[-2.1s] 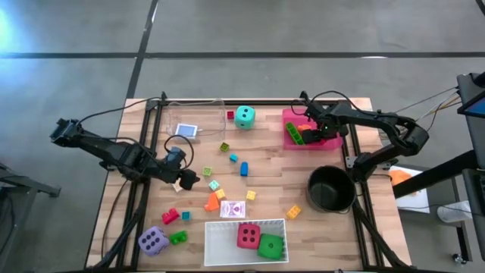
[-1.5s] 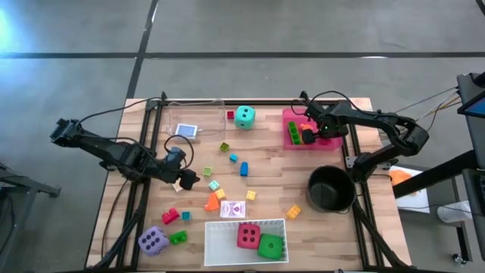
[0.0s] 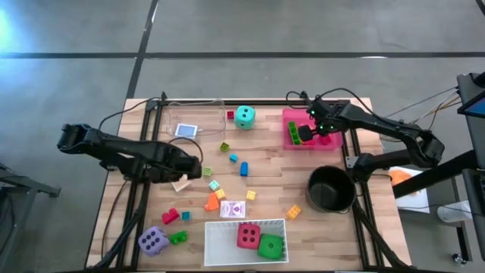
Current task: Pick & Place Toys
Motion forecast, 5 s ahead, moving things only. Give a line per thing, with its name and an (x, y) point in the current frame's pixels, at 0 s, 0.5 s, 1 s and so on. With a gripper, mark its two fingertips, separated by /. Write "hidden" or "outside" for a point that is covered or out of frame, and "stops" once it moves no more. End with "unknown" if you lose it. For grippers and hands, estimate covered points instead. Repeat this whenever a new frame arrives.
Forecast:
robot's left gripper: (176, 180)/(191, 178) (172, 182)/(187, 178) (172, 185)/(186, 179) (175, 186)/(188, 179) (178, 187)/(190, 178) (180, 183)/(191, 173) (185, 184)/(196, 175) (180, 188)/(190, 177) (179, 184)/(190, 170) stops
robot's right gripper: (304, 136)/(319, 132) (302, 140)/(316, 134) (300, 136)/(314, 129) (296, 125)/(309, 117) stops

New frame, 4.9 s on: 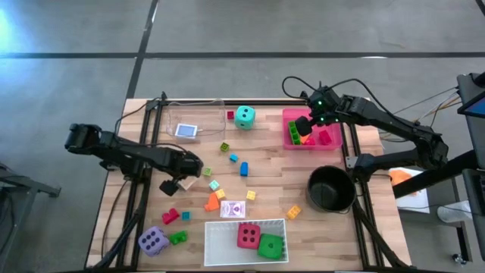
peach card deck: (186, 180) (186, 180) (189, 181) (189, 169) (190, 157) (189, 144) (188, 129) (188, 119) (188, 121) (189, 124) (190, 128)
robot's left gripper: (179, 186)/(191, 171) (180, 186)/(189, 175) (183, 186)/(192, 174) (189, 181)/(198, 169) (188, 164)/(197, 152) (182, 147)/(194, 138) (180, 127)/(195, 124) (182, 120)/(196, 116) (182, 124)/(195, 118) (184, 130)/(195, 123) (184, 137)/(195, 129)

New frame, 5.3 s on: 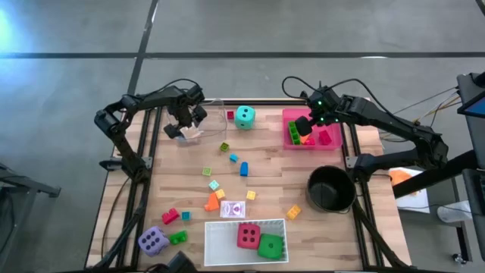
robot's left gripper: (183, 137)/(196, 128) (183, 138)/(197, 130) (184, 135)/(199, 126) (181, 131)/(198, 125) (177, 154)/(194, 159) (179, 159)/(193, 167) (180, 180)/(186, 191) (162, 204)/(161, 220) (171, 210)/(172, 227) (169, 202)/(173, 220) (171, 201)/(174, 217)

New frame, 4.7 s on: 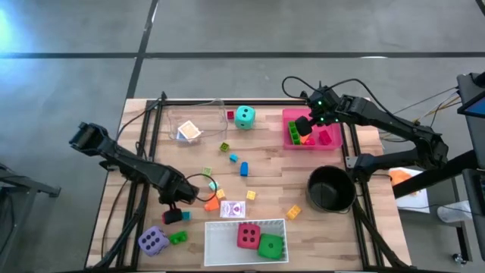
pink-red toy brick: (171, 216) (170, 216) (168, 214) (163, 212) (164, 212) (160, 213) (161, 213) (162, 214) (164, 210) (165, 206) (166, 204)
robot's left gripper: (167, 201)/(171, 218) (170, 203)/(173, 219) (171, 200)/(174, 215) (166, 200)/(169, 212) (168, 207)/(168, 207) (165, 209)/(166, 210) (157, 210)/(168, 218) (152, 213)/(166, 217) (156, 217)/(170, 219) (163, 213)/(173, 215) (164, 212)/(175, 213)

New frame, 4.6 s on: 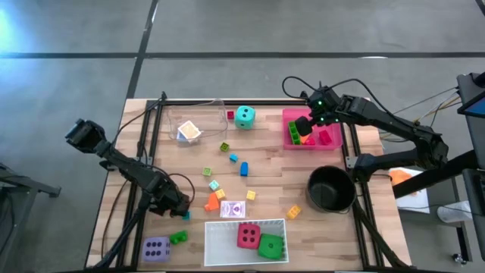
pink-red toy brick: (165, 206) (166, 203) (166, 201) (170, 199) (173, 199) (174, 199) (174, 199) (174, 199) (177, 199) (196, 180) (213, 157)
robot's left gripper: (164, 213)/(173, 215) (164, 212)/(176, 214) (163, 209)/(180, 213) (165, 201)/(181, 206) (166, 196)/(182, 201) (168, 196)/(183, 202) (171, 197)/(181, 201) (174, 198)/(179, 201) (178, 200)/(183, 202) (193, 182)/(198, 184) (216, 152)/(219, 153)
robot's right gripper: (295, 124)/(308, 116) (295, 124)/(308, 116) (295, 124)/(308, 116) (295, 124)/(308, 116) (295, 124)/(308, 116) (295, 124)/(308, 116) (295, 124)/(308, 116) (295, 124)/(308, 116) (295, 124)/(308, 116) (295, 124)/(308, 116) (288, 116)/(301, 112)

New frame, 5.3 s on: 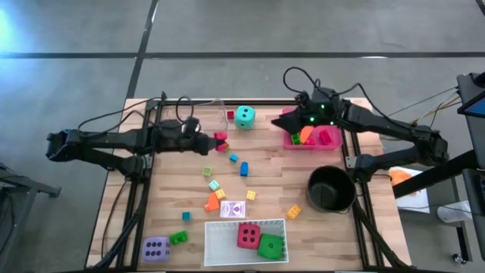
pink-red toy brick: (221, 142) (231, 131) (243, 126) (248, 126) (252, 125) (255, 126) (255, 126) (256, 126) (260, 125) (282, 117) (307, 119)
robot's left gripper: (222, 141)/(225, 142) (233, 131)/(235, 131) (245, 125)/(246, 127) (248, 126)/(249, 127) (254, 125)/(255, 126) (257, 125)/(258, 126) (258, 127)/(259, 128) (257, 126)/(259, 130) (248, 126)/(250, 129) (218, 131)/(226, 136) (209, 136)/(219, 142)
robot's right gripper: (271, 122)/(279, 117) (260, 133)/(264, 126) (253, 133)/(256, 130) (252, 133)/(253, 128) (252, 135)/(252, 131) (252, 134)/(252, 132) (252, 135)/(252, 133) (252, 135)/(252, 134) (252, 133)/(253, 131) (283, 123)/(287, 122) (308, 131)/(313, 130)

